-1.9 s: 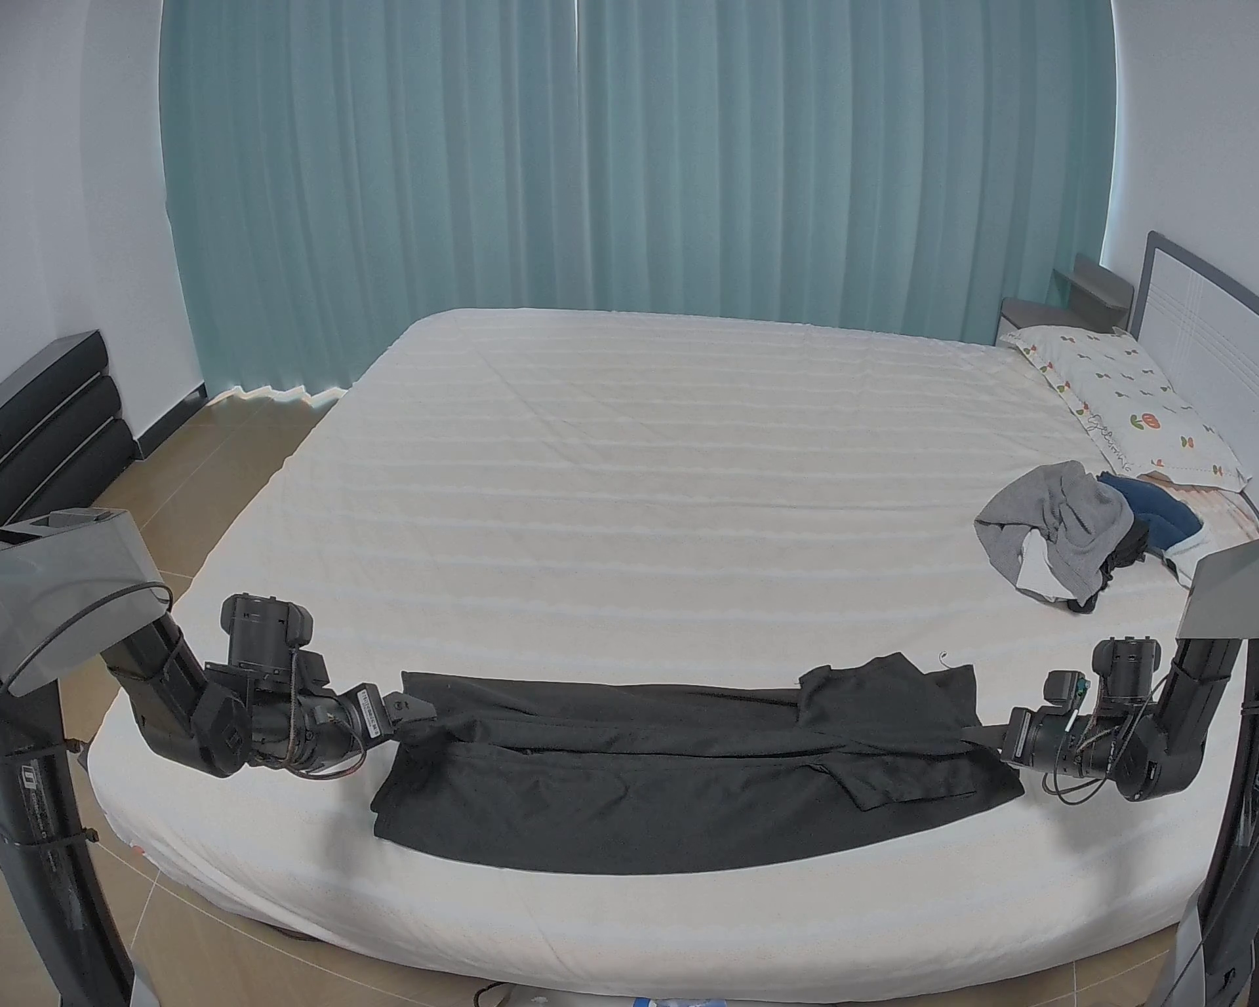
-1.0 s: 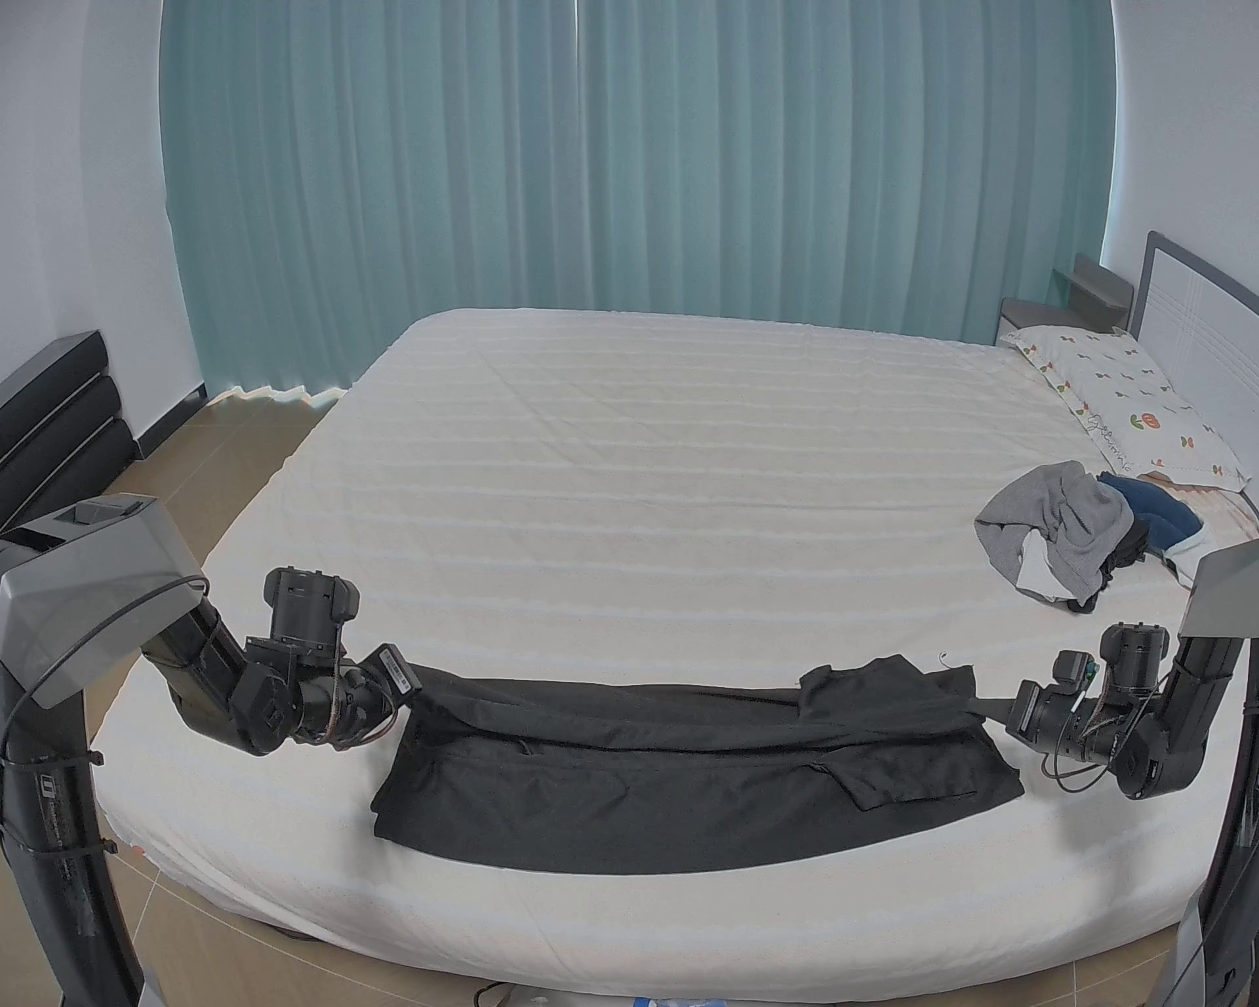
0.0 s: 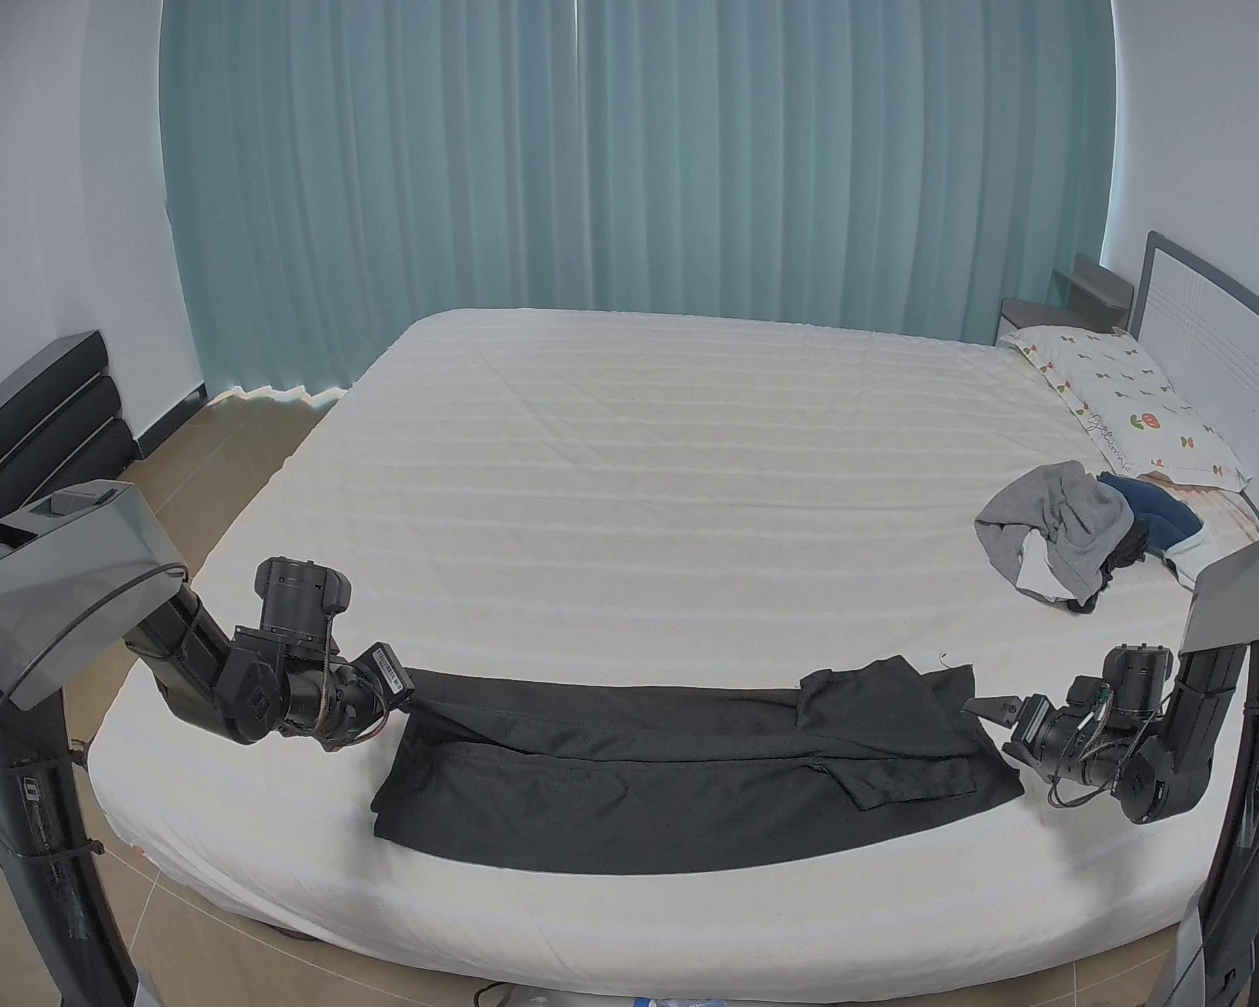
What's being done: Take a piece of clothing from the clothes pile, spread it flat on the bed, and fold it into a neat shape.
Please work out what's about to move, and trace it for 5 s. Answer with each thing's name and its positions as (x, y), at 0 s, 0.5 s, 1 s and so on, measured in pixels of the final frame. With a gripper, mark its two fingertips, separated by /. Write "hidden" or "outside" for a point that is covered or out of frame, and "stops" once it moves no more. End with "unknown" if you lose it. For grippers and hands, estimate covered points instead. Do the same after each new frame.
black garment: (690, 769) (690, 769) (690, 769) (690, 769) (690, 762) (687, 737) (691, 760) stops
robot's left gripper: (399, 702)/(404, 699) (406, 703)/(410, 700) (407, 701)/(411, 698) (407, 700)/(411, 697) (405, 684)/(409, 681) (393, 587)/(396, 583) (385, 689)/(389, 687) (393, 734)/(398, 733) (400, 755)/(407, 753) (356, 764)/(436, 744) (349, 726)/(421, 689)
robot's right gripper: (972, 695)/(1007, 739) (928, 705)/(965, 769) (902, 693)/(937, 763) (911, 709)/(932, 746) (933, 696)/(935, 700) (945, 593)/(947, 598) (945, 678)/(948, 682) (940, 717)/(943, 719) (942, 718)/(945, 720) (939, 657)/(987, 715) (949, 611)/(990, 671)

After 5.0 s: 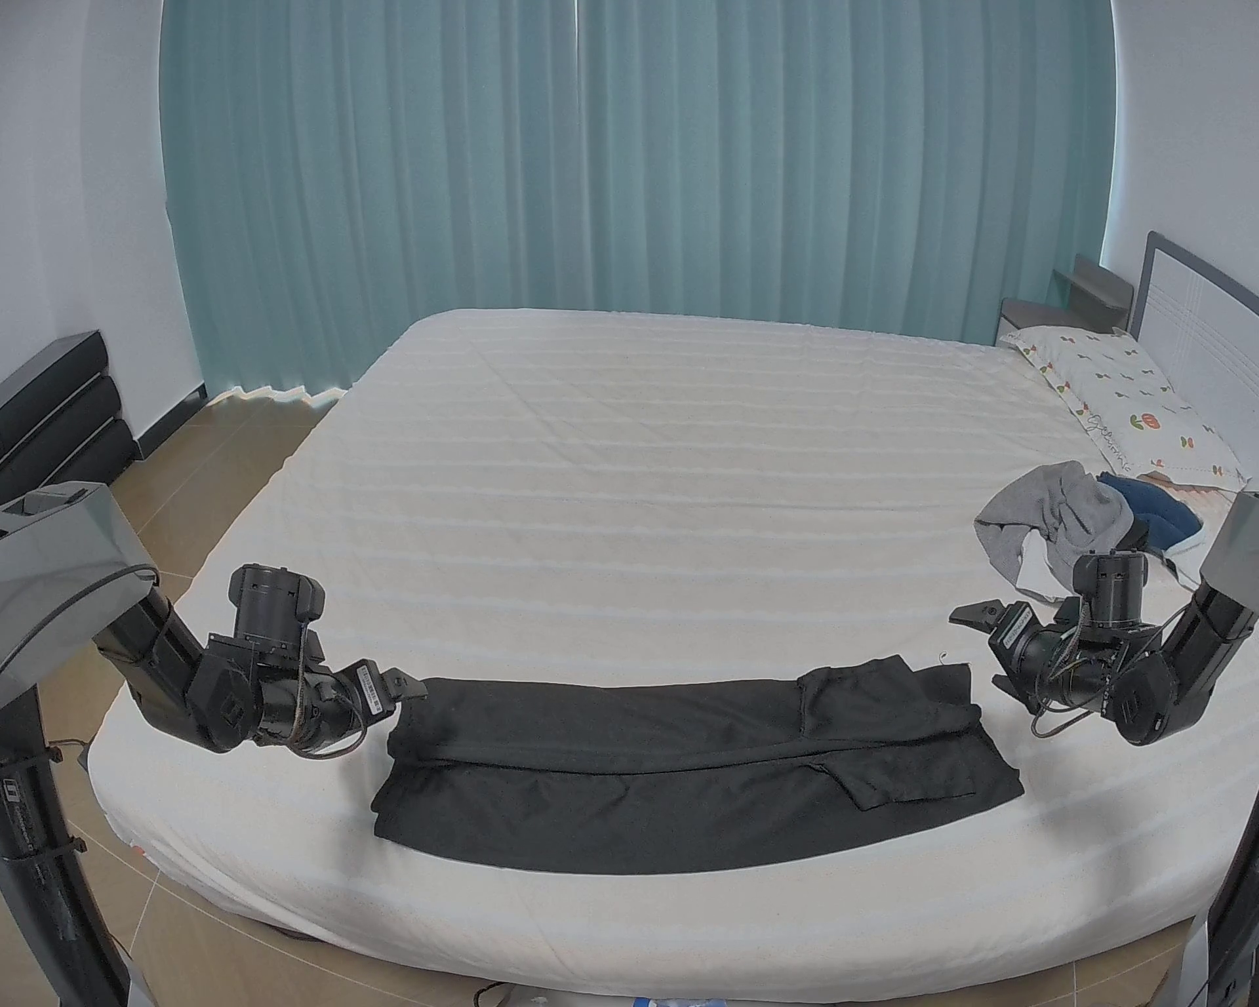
robot's left gripper: (349, 726)/(421, 689) (355, 723)/(426, 684) (357, 726)/(427, 687) (357, 726)/(427, 688) (358, 727)/(428, 689) (359, 730)/(429, 692) (358, 731)/(429, 694) (361, 747)/(433, 714) (366, 776)/(439, 754) (380, 789)/(451, 755) (383, 796)/(447, 751)
robot's right gripper: (949, 611)/(990, 671) (899, 649)/(950, 692) (930, 693)/(933, 695) (946, 697)/(952, 702) (904, 677)/(951, 711) (932, 708)/(935, 710) (940, 717)/(946, 721) (931, 698)/(974, 749) (958, 690)/(994, 746) (934, 709)/(974, 763) (906, 717)/(947, 779)

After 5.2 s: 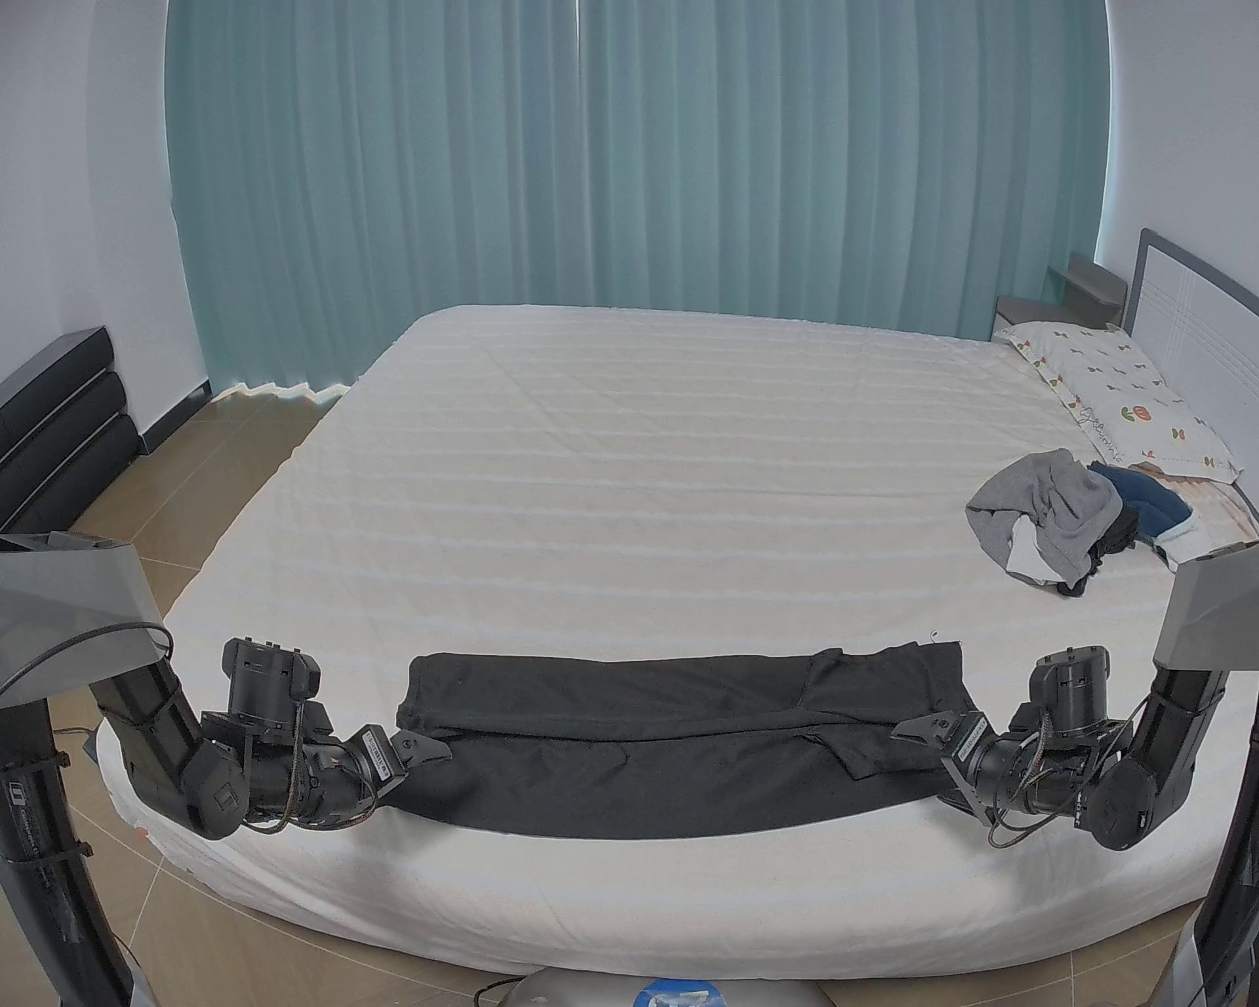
robot's left gripper: (383, 801)/(447, 756) (385, 800)/(448, 754) (385, 800)/(448, 754) (385, 800)/(448, 754) (379, 791)/(439, 741) (372, 711)/(434, 664) (393, 717)/(459, 687) (401, 727)/(472, 709) (416, 724)/(442, 718) (413, 710)/(419, 709) (375, 685)/(380, 683)
robot's right gripper: (899, 720)/(940, 781) (884, 707)/(924, 769) (891, 727)/(915, 760) (908, 756)/(910, 759) (891, 728)/(934, 787) (948, 689)/(978, 755) (979, 674)/(1002, 743) (976, 678)/(998, 747) (974, 681)/(996, 749) (978, 676)/(1000, 745) (981, 673)/(1002, 743)

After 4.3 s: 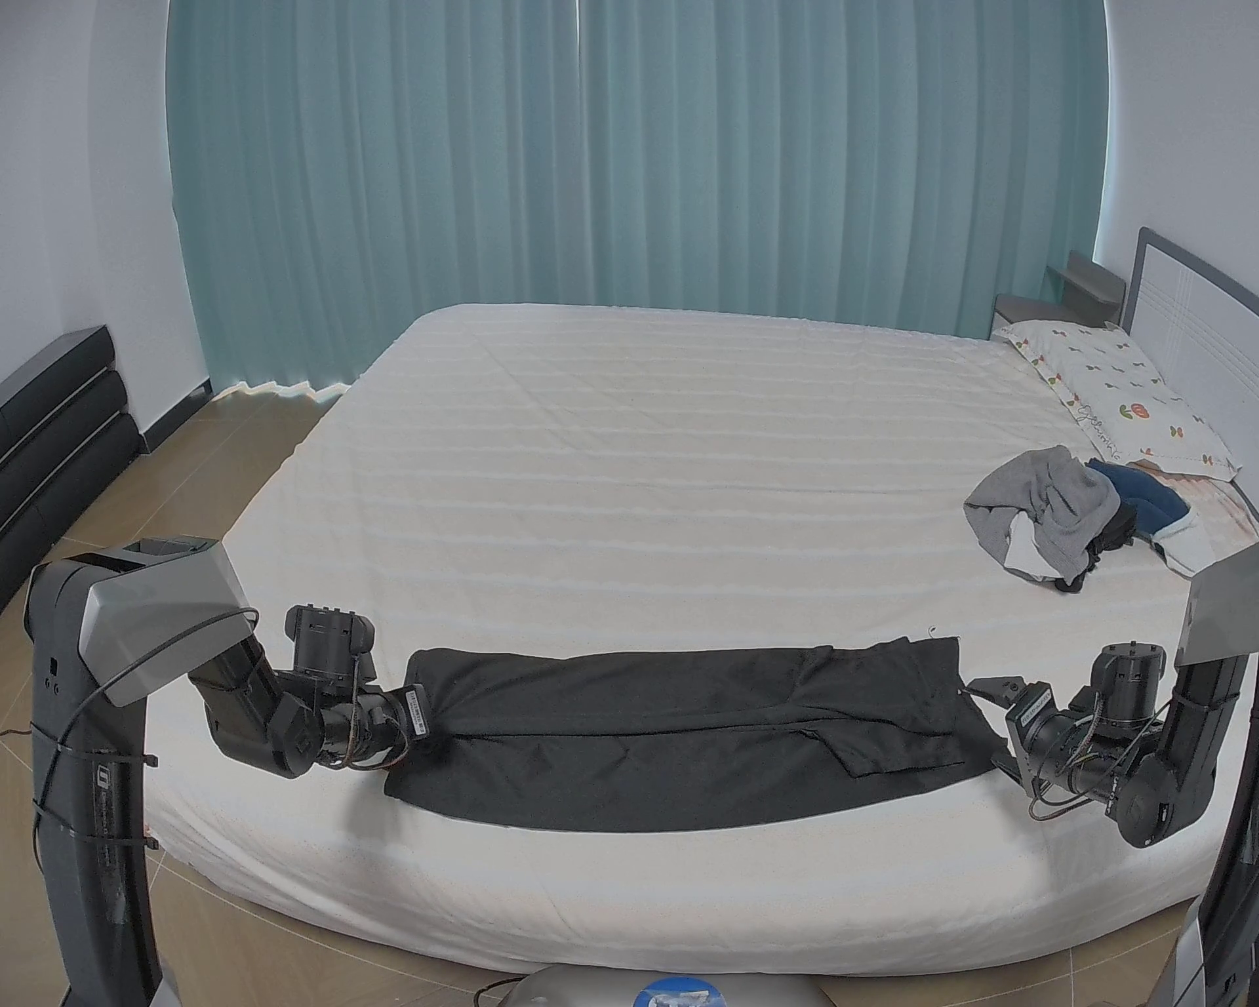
black garment: (689, 734) (674, 731) (660, 729) (653, 723) (659, 709) (648, 706) (620, 710) (576, 712) (527, 716) stops
robot's left gripper: (420, 718)/(426, 717) (388, 694)/(393, 692) (359, 671)/(364, 668) (357, 669)/(362, 666) (375, 646)/(379, 643) (410, 647)/(415, 644) (489, 628)/(495, 625) (575, 635)/(582, 632) (609, 637)/(616, 634) (578, 672)/(661, 629) (507, 693)/(586, 639)

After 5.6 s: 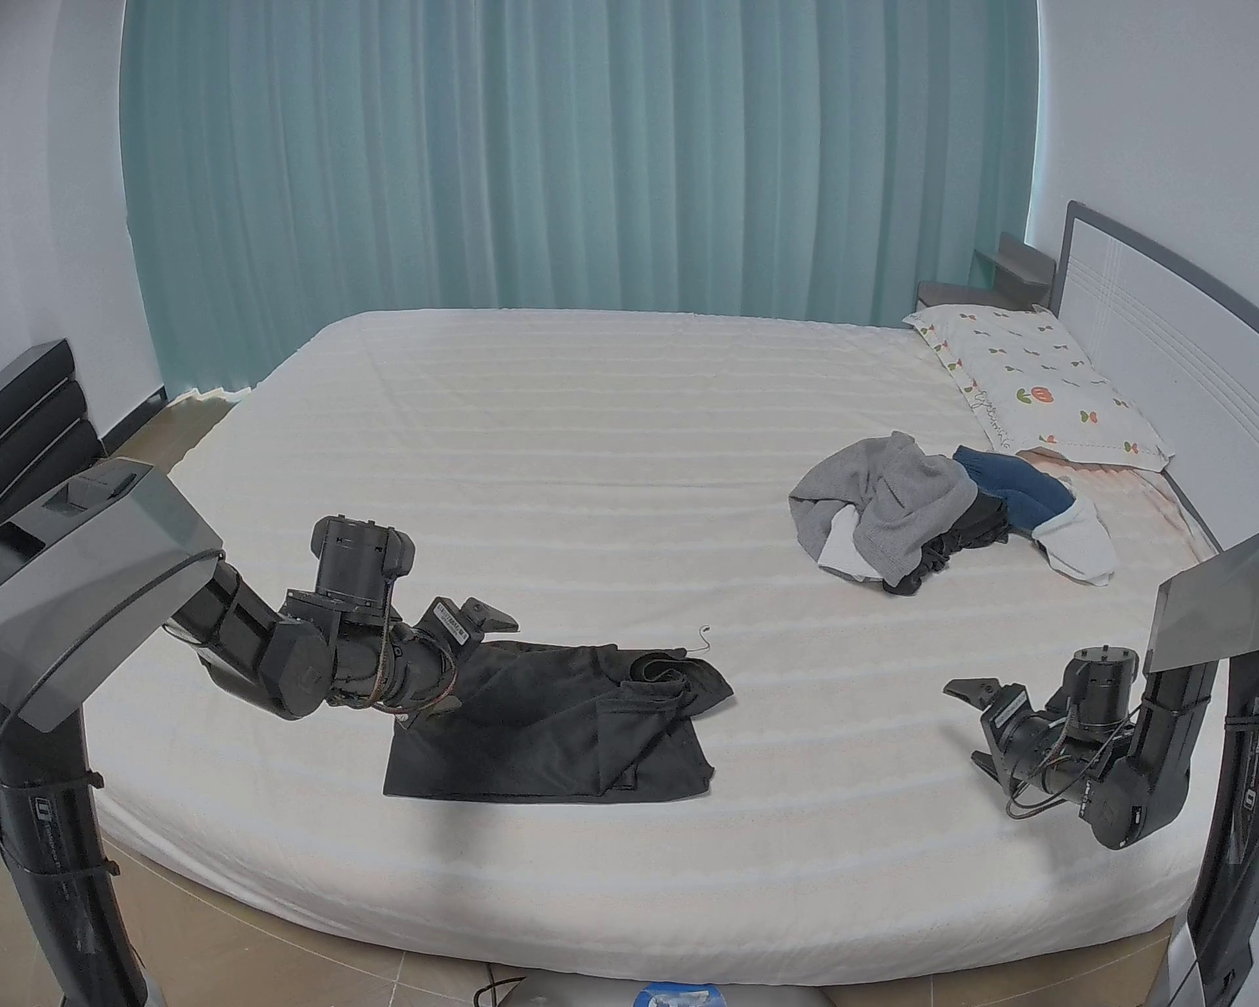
black garment: (553, 724) (636, 724) (716, 728) (740, 736) stops
robot's right gripper: (941, 684)/(968, 749) (849, 677)/(905, 733) (792, 677)/(870, 714) (803, 696)/(884, 723) (885, 740)/(961, 766) (893, 673)/(959, 712) (804, 630)/(861, 693) (770, 616)/(825, 677) (823, 602)/(872, 658) (827, 588)/(881, 634) (827, 616)/(861, 639)

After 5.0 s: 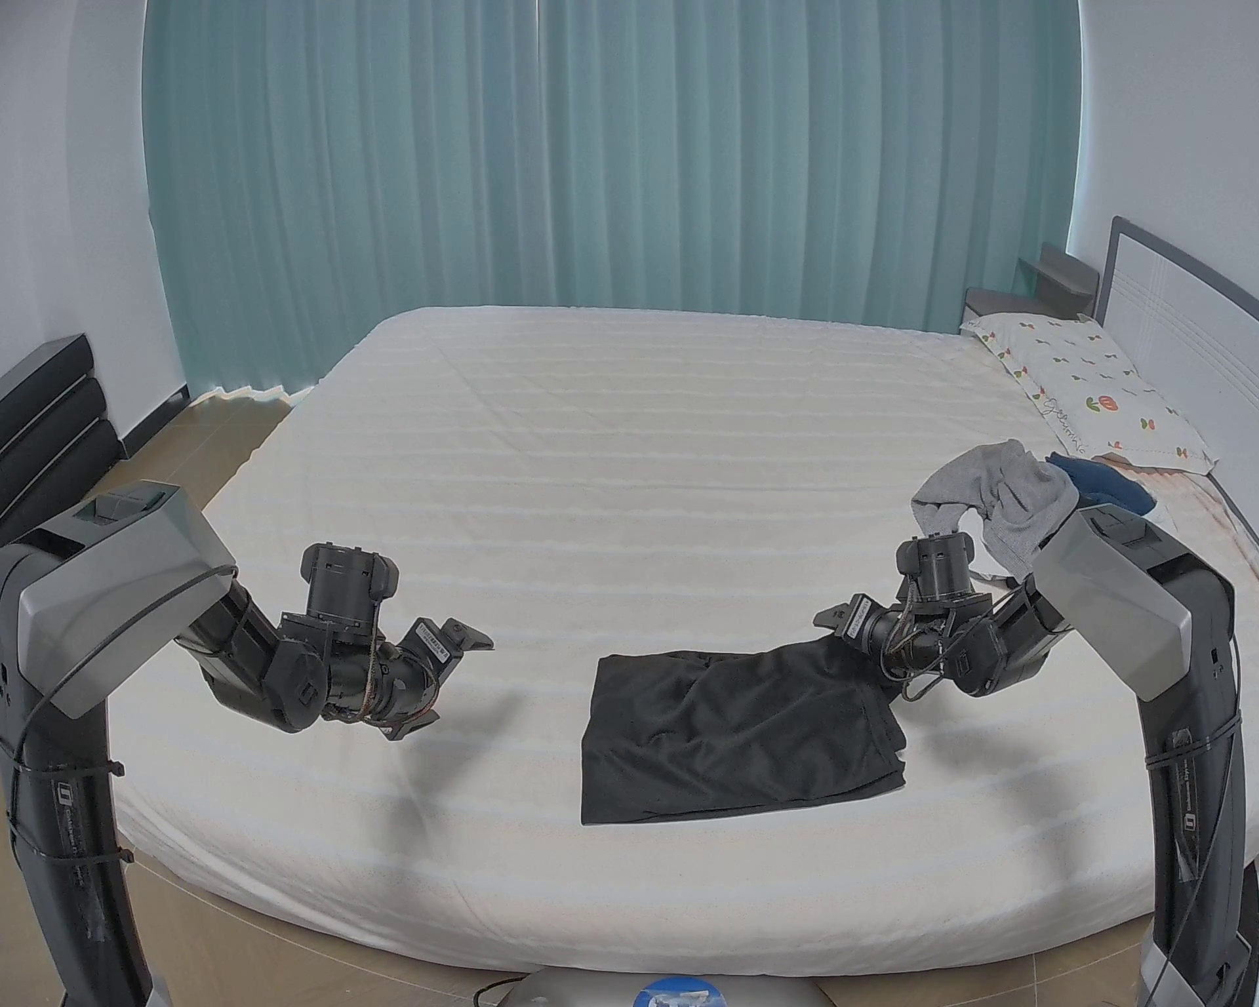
robot's right gripper: (827, 616)/(861, 639) (866, 625)/(869, 627) (880, 628)/(883, 630) (860, 614)/(913, 661) (871, 691)/(925, 726) (896, 731)/(899, 733) (919, 745)/(922, 746) (920, 756)/(929, 760) (884, 653)/(938, 687) (852, 622)/(903, 662) (874, 641)/(878, 644)

